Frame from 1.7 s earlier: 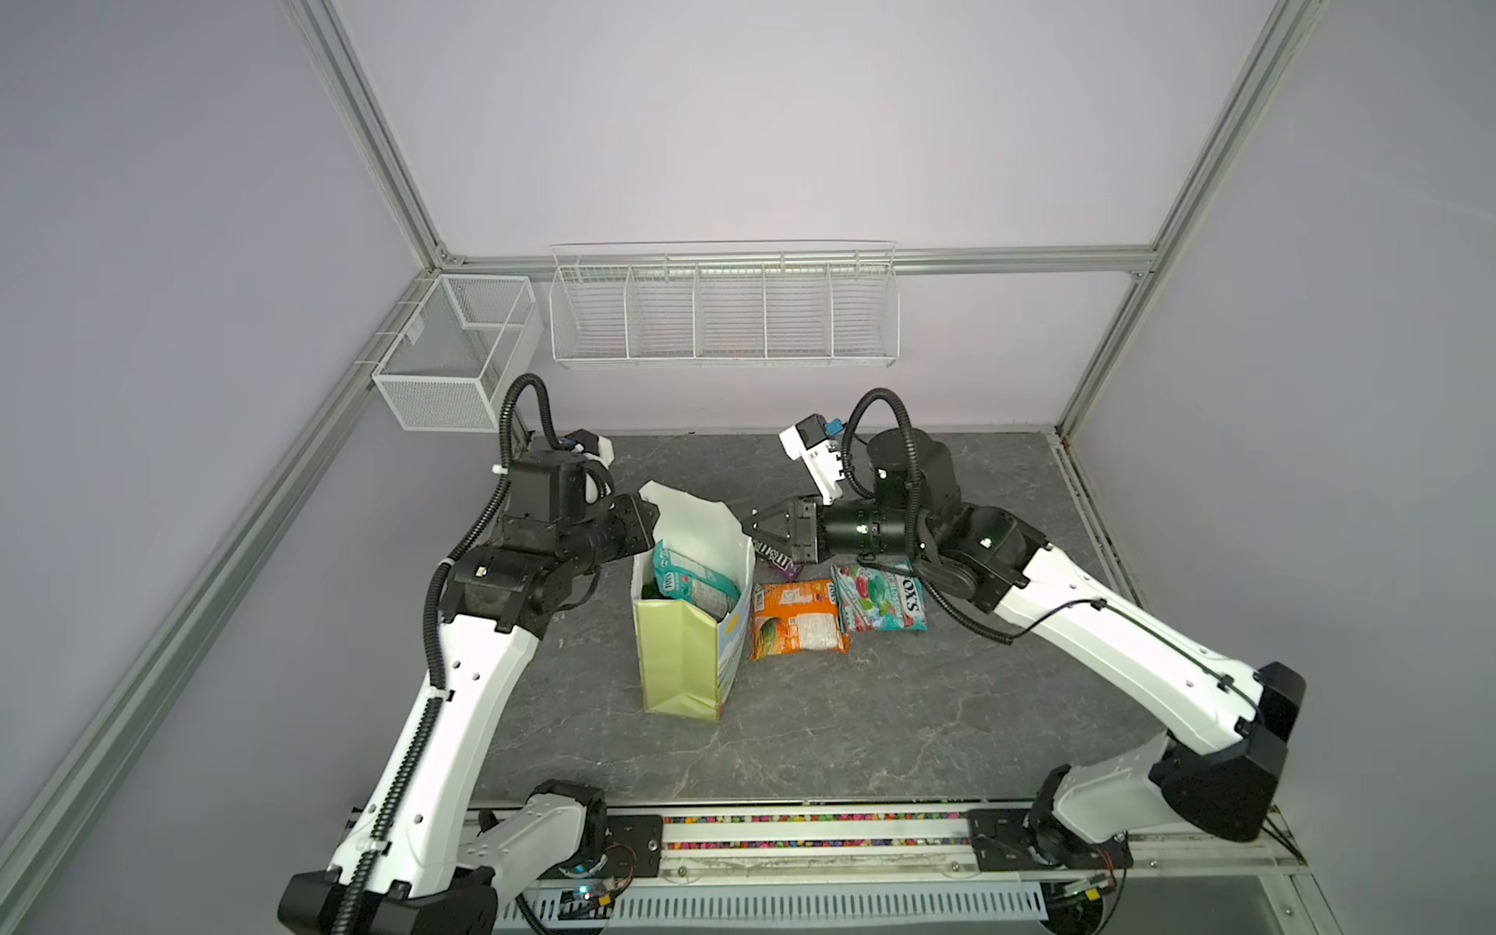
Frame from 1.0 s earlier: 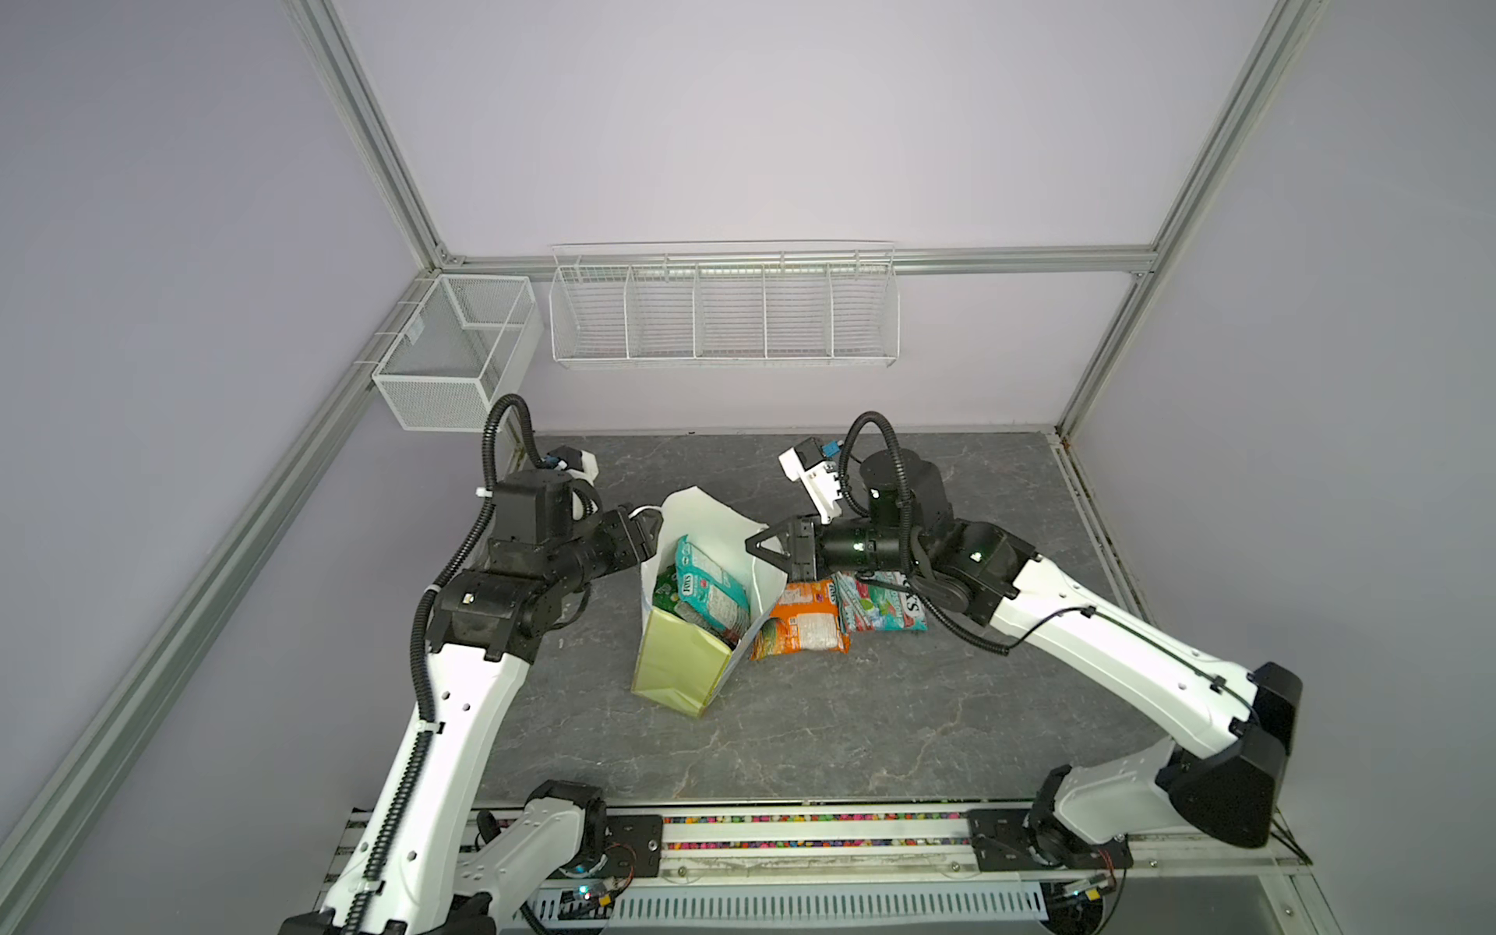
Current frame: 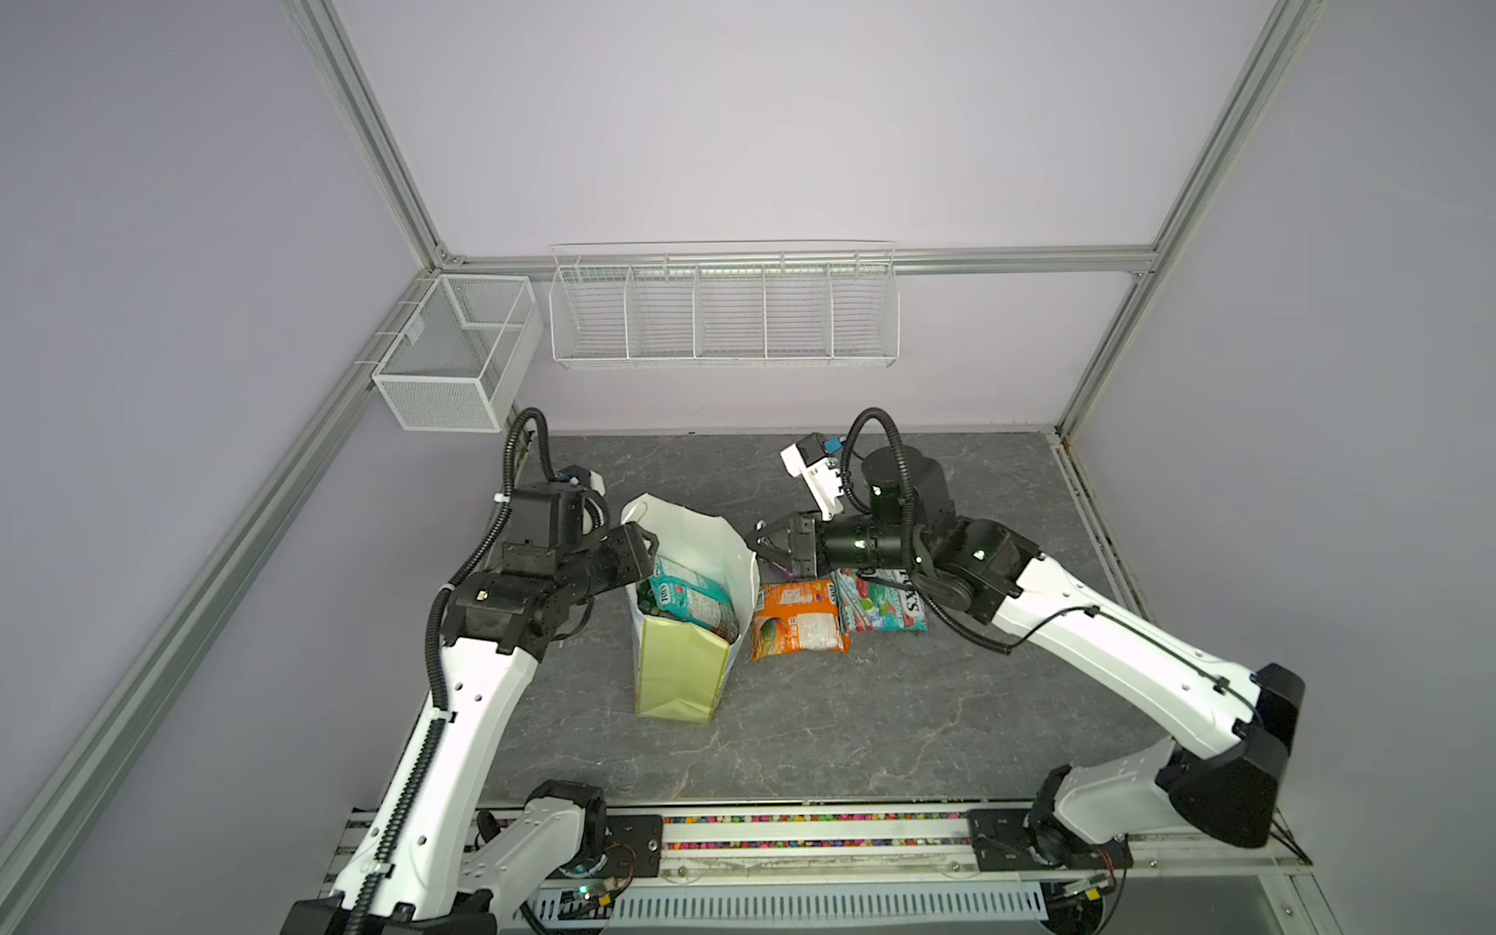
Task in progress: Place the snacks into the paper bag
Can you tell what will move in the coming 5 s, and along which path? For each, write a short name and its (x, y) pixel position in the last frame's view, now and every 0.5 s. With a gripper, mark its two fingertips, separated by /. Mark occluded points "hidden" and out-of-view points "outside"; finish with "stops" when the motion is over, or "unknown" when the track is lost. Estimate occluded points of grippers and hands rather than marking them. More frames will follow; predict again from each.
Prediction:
robot's right gripper: (746, 539)/(748, 539) (747, 539)/(748, 539) (759, 545)/(786, 534) (818, 550)/(858, 539) (885, 555)/(930, 559) (910, 579)/(949, 595) (922, 588)/(955, 608) (916, 593)/(943, 613) (909, 593)/(932, 611) (901, 592)/(918, 605) (904, 605)/(910, 609)

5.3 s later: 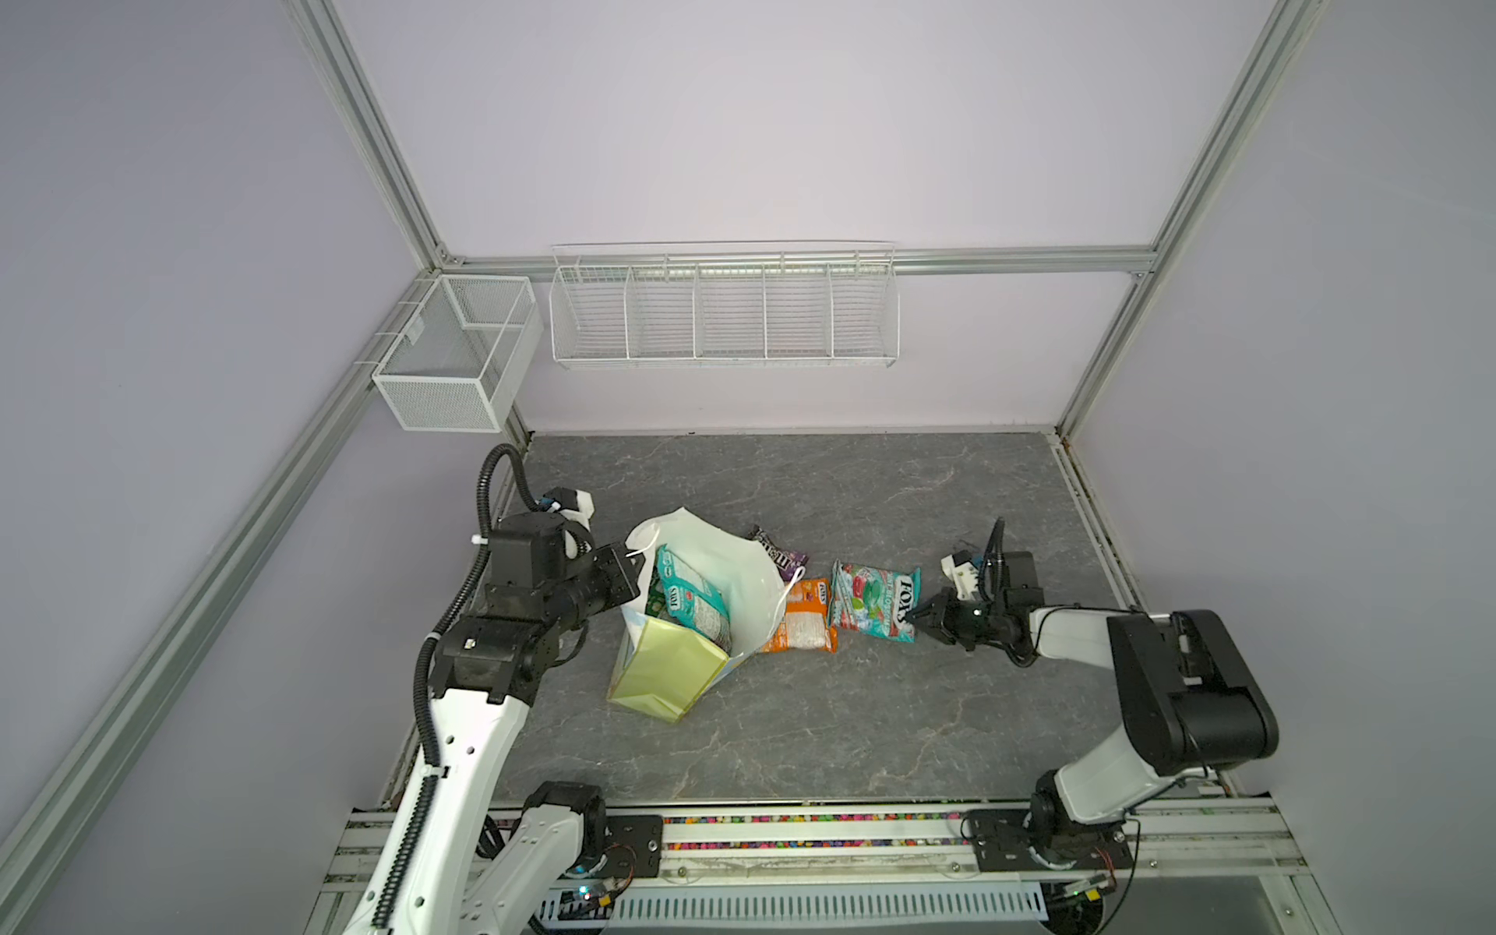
teal Fox's candy packet: (874, 601) (891, 600) (907, 598) (912, 587) (907, 573) (886, 560) (869, 544) (853, 535) (830, 539) (800, 545) (759, 562)
robot's right gripper: (905, 613)/(907, 614) (902, 604)/(903, 604) (908, 587)/(909, 587) (916, 578)/(917, 579) (909, 565)/(910, 566) (891, 551)/(892, 551) (871, 538)/(871, 538) (855, 529)/(856, 528) (833, 530)/(834, 529) (808, 540)/(809, 538) (760, 554)/(761, 552)

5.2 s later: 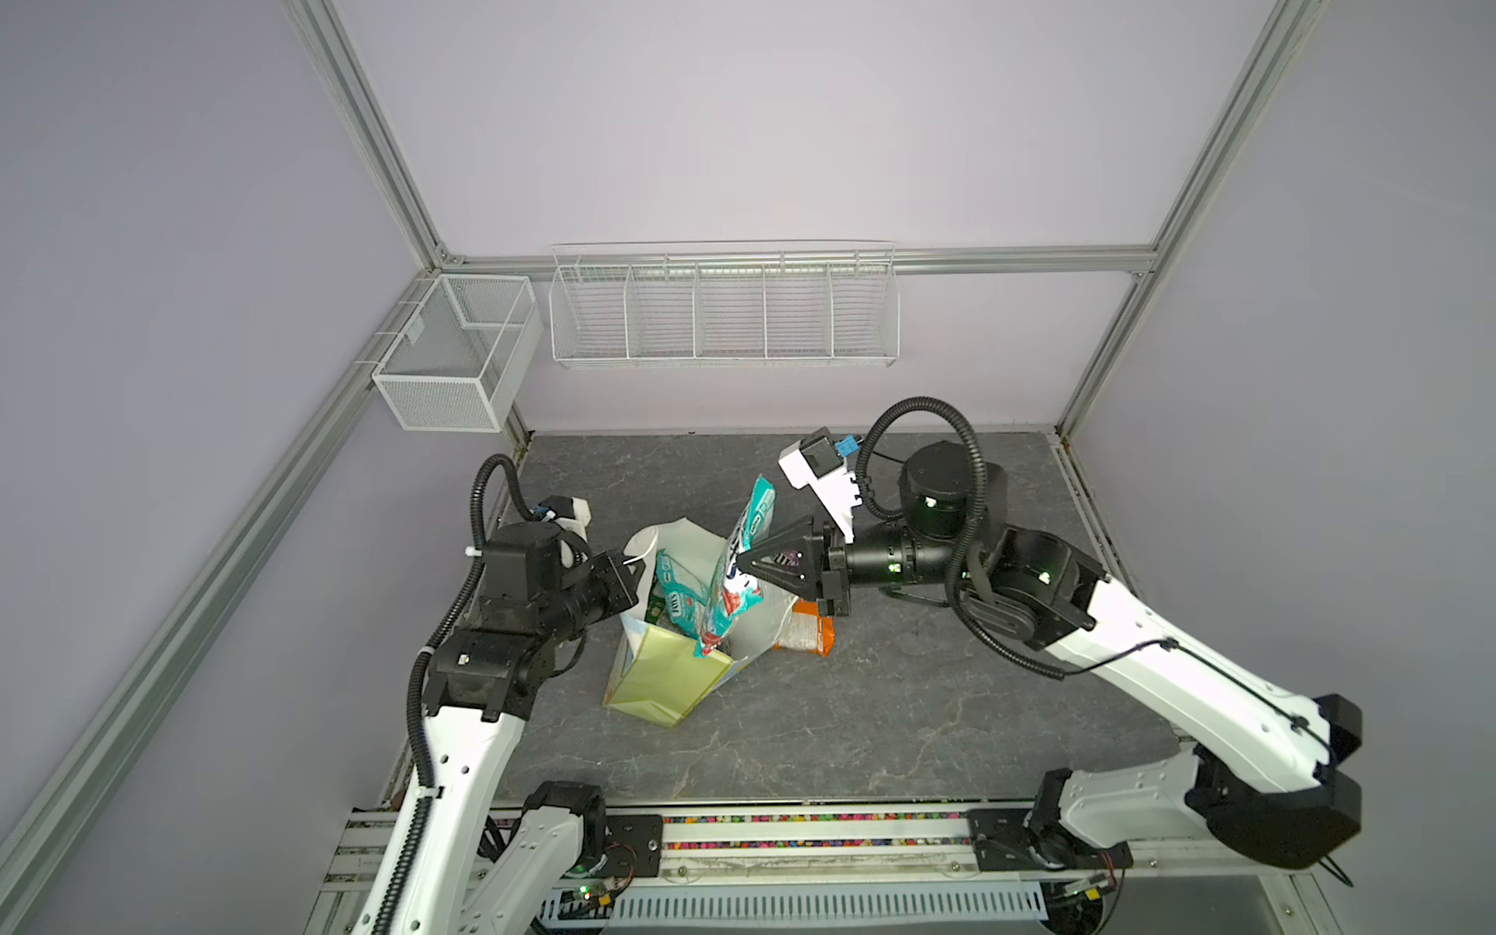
teal Fox's candy packet: (736, 570) (704, 589) (704, 601) (699, 619) (699, 619) (698, 620) (696, 621) (692, 617) (695, 612) (694, 601) (690, 599)
robot's right gripper: (736, 565)/(737, 563) (706, 579)/(706, 577) (708, 551)/(708, 548) (714, 548)/(719, 534) (778, 547)/(811, 531) (765, 610)/(791, 598) (767, 610)/(769, 609) (735, 593)/(736, 593) (732, 563)/(733, 562) (735, 549)/(736, 548) (735, 547)/(737, 547)

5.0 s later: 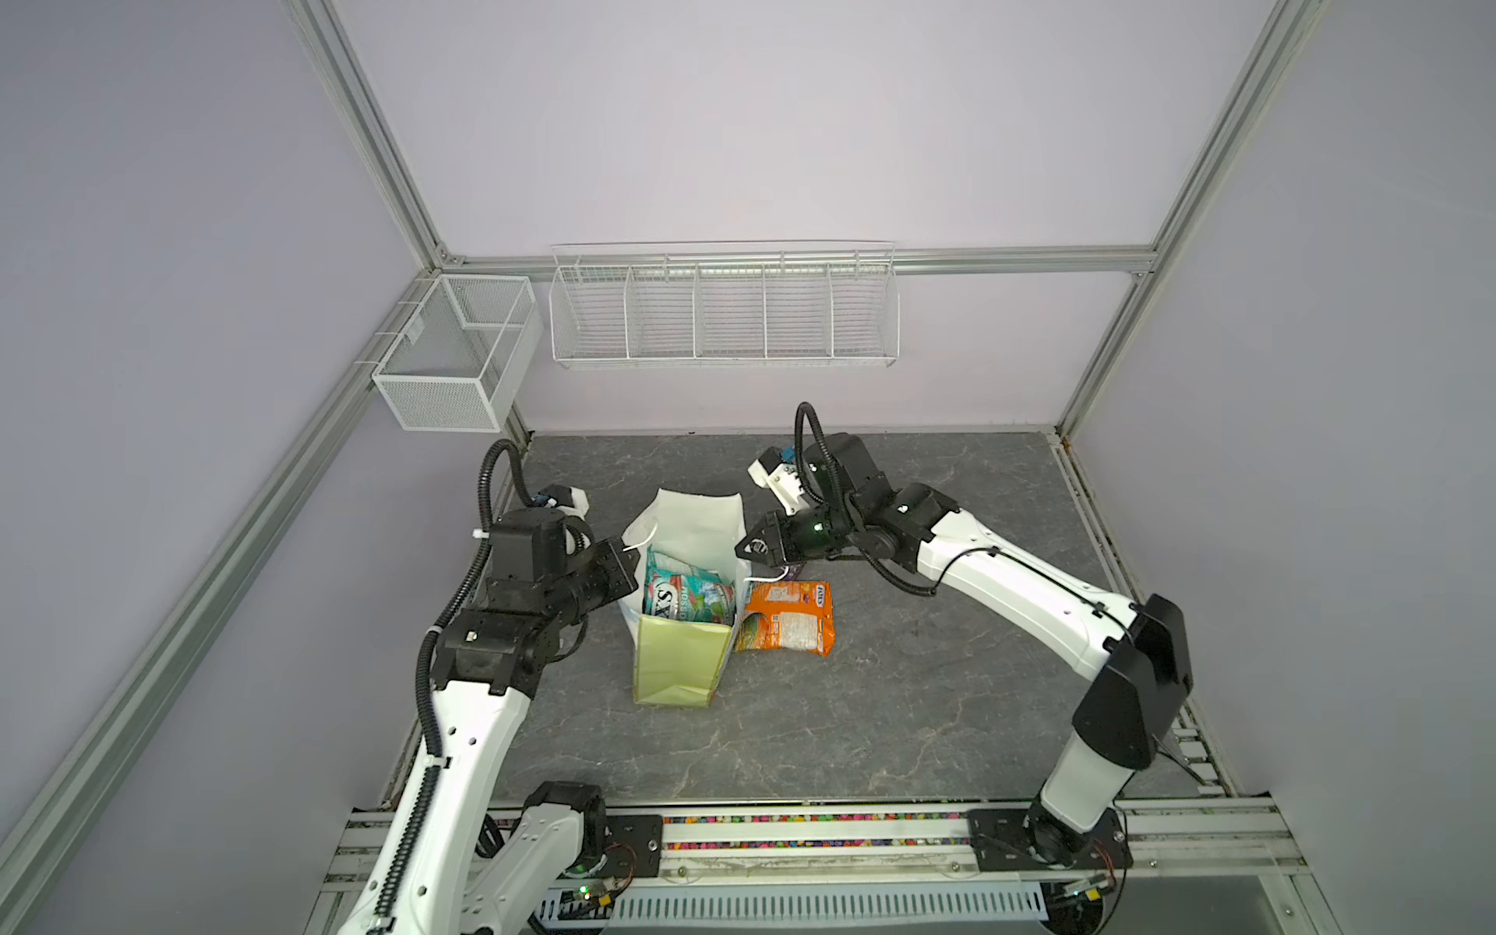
green and white paper bag: (685, 596) (692, 598) (694, 604) (695, 610) (696, 615) stops
robot's right gripper: (735, 547)/(736, 546) (727, 534)/(747, 531) (799, 541)/(828, 531) (883, 597)/(919, 592) (893, 618)/(935, 611) (863, 620)/(902, 618) (849, 619)/(887, 624) (843, 610)/(876, 621) (835, 617)/(861, 629) (830, 623)/(849, 634) (815, 623)/(830, 633)

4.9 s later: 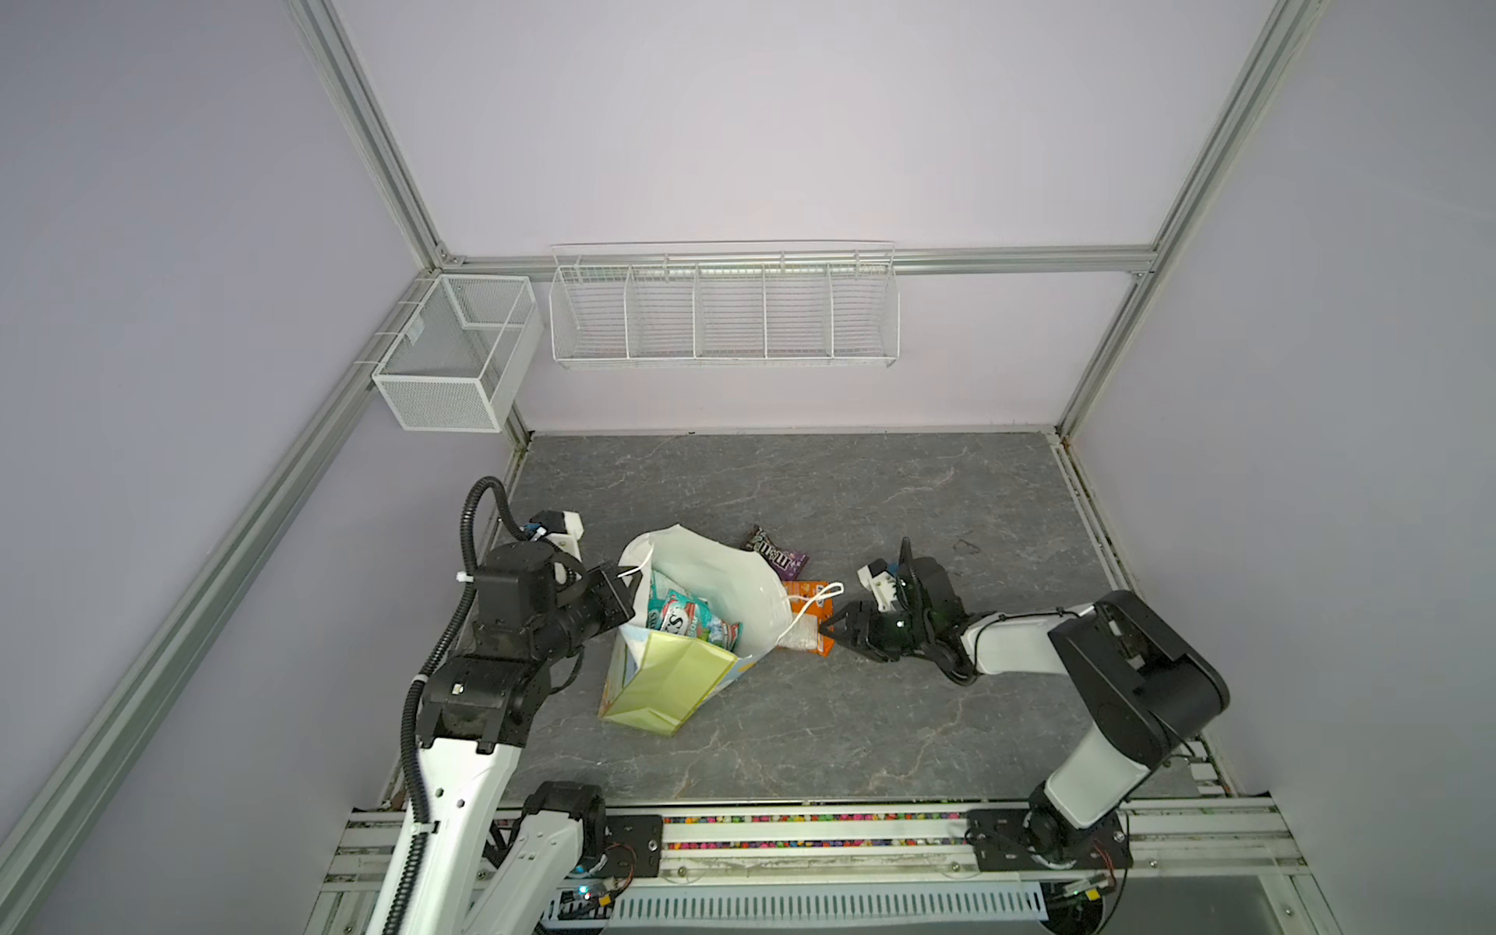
orange snack packet: (790, 617) (788, 615) (788, 617) (789, 616) (795, 619) (816, 619) (831, 584) (840, 561) (845, 552) (849, 546) (851, 538)
robot's right gripper: (819, 625)/(835, 635) (807, 620)/(817, 628) (809, 628)/(810, 629) (805, 623)/(806, 623) (805, 621)/(806, 622) (815, 614)/(816, 614) (833, 582)/(833, 582) (841, 554)/(842, 554) (845, 547)/(846, 546) (852, 542)/(852, 541) (854, 535)/(855, 535)

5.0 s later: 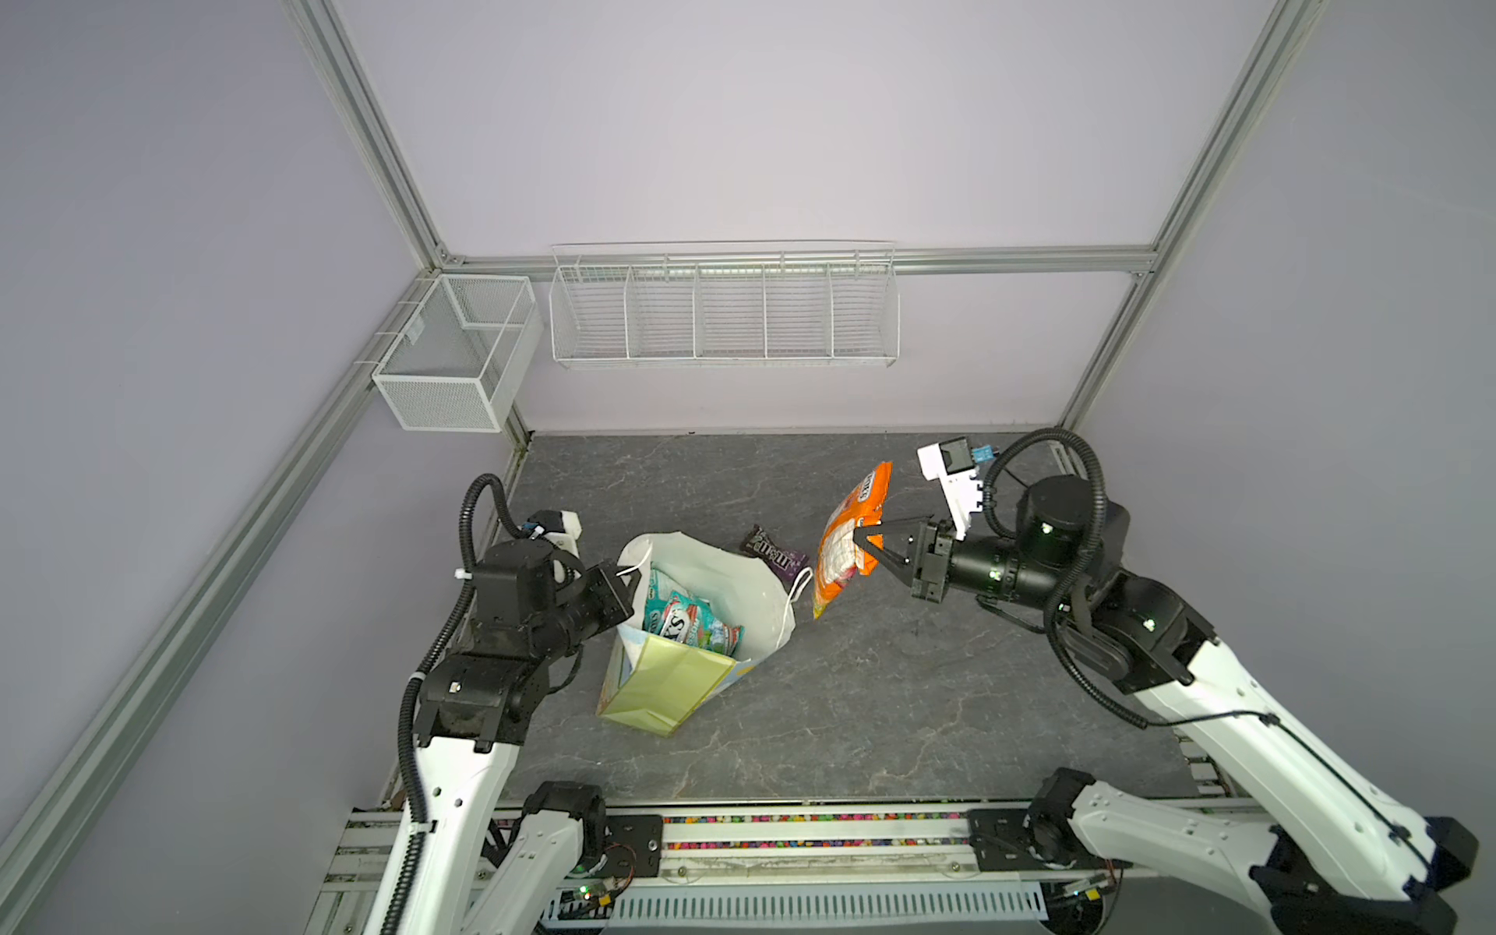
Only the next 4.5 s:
orange snack packet: (851, 538) (840, 529) (819, 533) (793, 539) (761, 549) (729, 561) (713, 563) (701, 567) (694, 573) (686, 579)
robot's right gripper: (854, 535)/(855, 535) (846, 524)/(847, 523) (821, 529)/(822, 528) (799, 540)/(800, 538) (761, 550)/(762, 549) (731, 557)/(732, 556) (712, 558)/(712, 557) (692, 559)/(692, 558) (681, 561)/(681, 560) (685, 575)/(685, 574)

